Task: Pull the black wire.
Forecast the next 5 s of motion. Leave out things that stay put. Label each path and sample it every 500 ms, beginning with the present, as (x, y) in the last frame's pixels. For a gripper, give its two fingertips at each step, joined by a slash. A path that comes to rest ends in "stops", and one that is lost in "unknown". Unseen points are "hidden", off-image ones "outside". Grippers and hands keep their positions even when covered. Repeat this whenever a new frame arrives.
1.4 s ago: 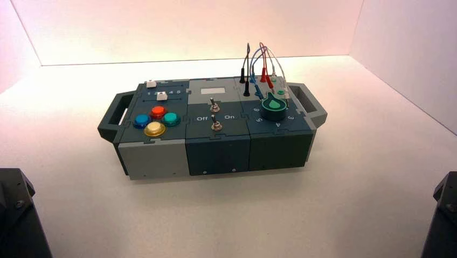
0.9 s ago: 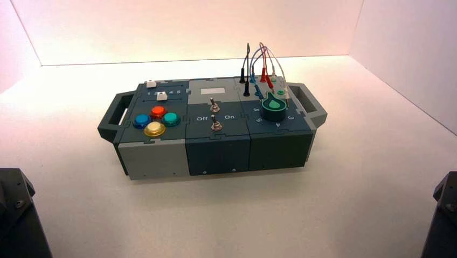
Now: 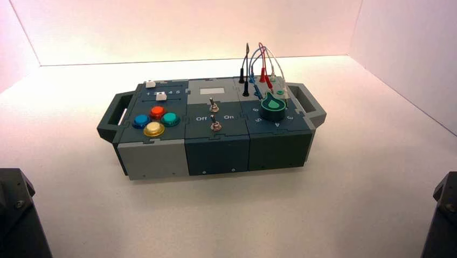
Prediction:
robot's right gripper: outside (263, 29)/(263, 29) (251, 72)/(251, 72) (239, 101)/(242, 100) (252, 90)/(256, 89) (253, 92)/(256, 92) (246, 87)/(263, 84) (237, 85)/(263, 82) (232, 90)/(262, 86) (244, 88)/(252, 86) (247, 87)/(253, 86)

